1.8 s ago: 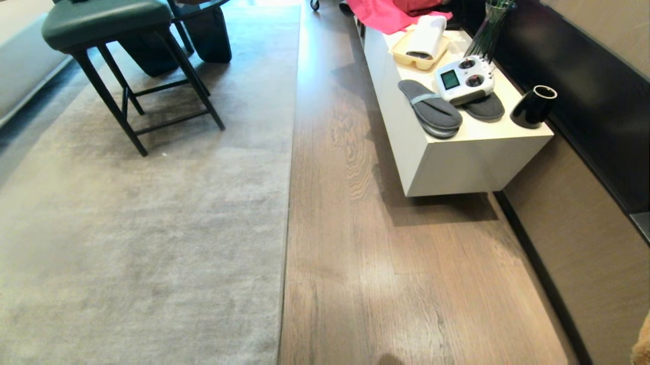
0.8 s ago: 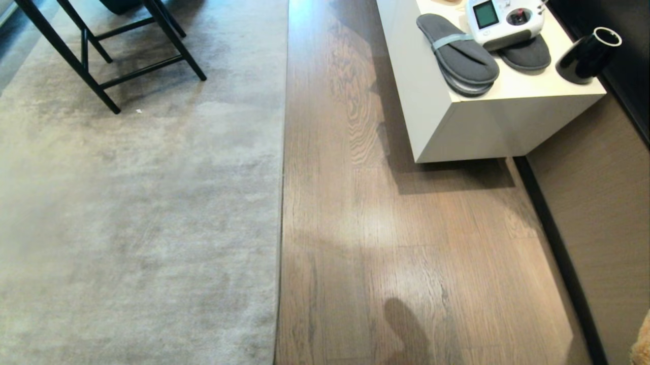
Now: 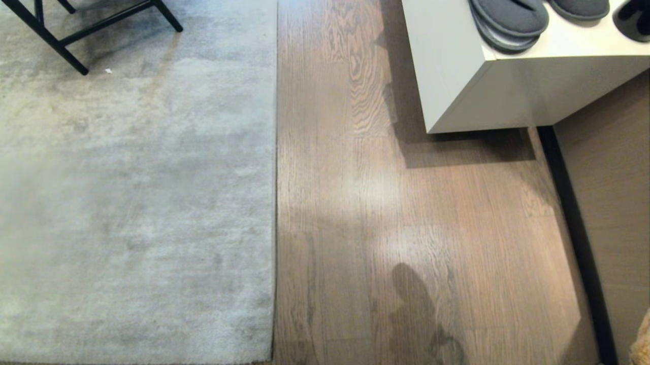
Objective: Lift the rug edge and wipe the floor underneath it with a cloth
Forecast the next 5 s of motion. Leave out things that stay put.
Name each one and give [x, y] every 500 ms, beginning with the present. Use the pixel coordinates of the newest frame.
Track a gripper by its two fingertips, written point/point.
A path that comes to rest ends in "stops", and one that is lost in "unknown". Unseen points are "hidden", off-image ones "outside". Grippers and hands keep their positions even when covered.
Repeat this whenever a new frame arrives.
orange and gray cloth: [643, 343] [643, 342] [643, 342] [643, 341] [642, 341] [642, 341] [645, 339] [641, 328] [631, 310] [617, 297] [607, 308]
right gripper: outside outside outside outside outside outside outside outside outside [617, 320]/[624, 310] [603, 328]/[610, 318]

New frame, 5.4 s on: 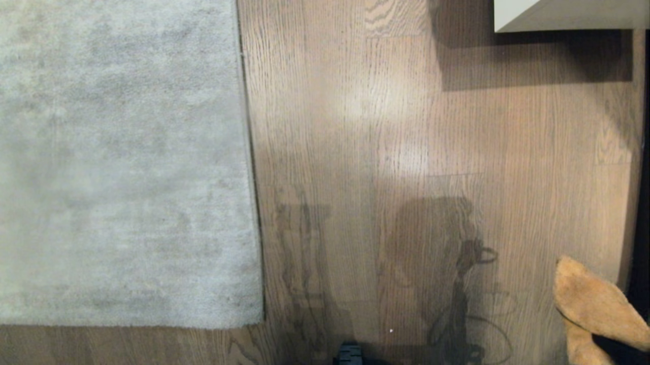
orange and gray cloth: [600, 318] [586, 281] [561, 232] [540, 209] [540, 185] [560, 169] [557, 174] [554, 179] [550, 179] [547, 179] [544, 179]
right gripper: [592, 336]/[599, 325] [576, 296]/[583, 287] [551, 237]/[558, 229] [532, 213]/[538, 206] [534, 191]/[539, 185] [553, 177]/[558, 170] [550, 182]/[555, 175] [549, 188]/[554, 181] [554, 192]/[560, 187] [560, 197]/[567, 194] [573, 208]/[581, 205]

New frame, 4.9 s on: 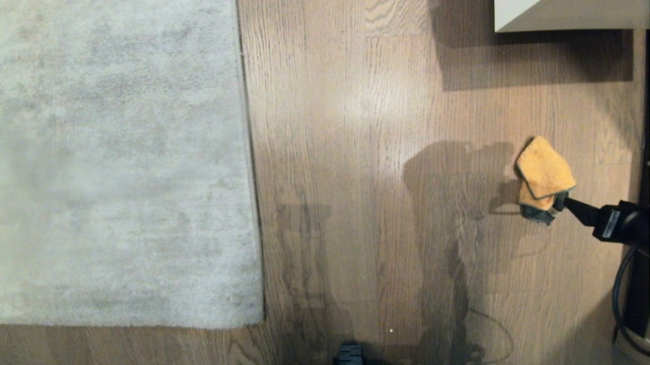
orange and gray cloth: [544, 179] [544, 179] [544, 179] [544, 179] [544, 179] [544, 179] [544, 179] [544, 179] [544, 179] [542, 181] [532, 187]
right gripper: [564, 201]/[572, 199] [600, 227]/[608, 223] [626, 266]/[634, 261] outside outside outside outside outside outside outside outside

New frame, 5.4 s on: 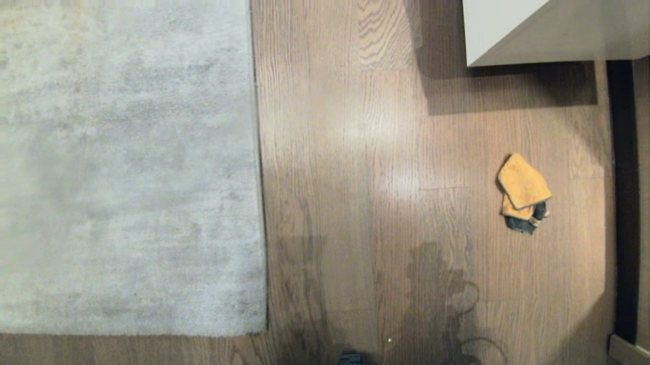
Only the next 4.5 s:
orange and gray cloth: [523, 193] [509, 205] [496, 218] [487, 231] [478, 243] [473, 256] [468, 270] [465, 284] [462, 298] [462, 304]

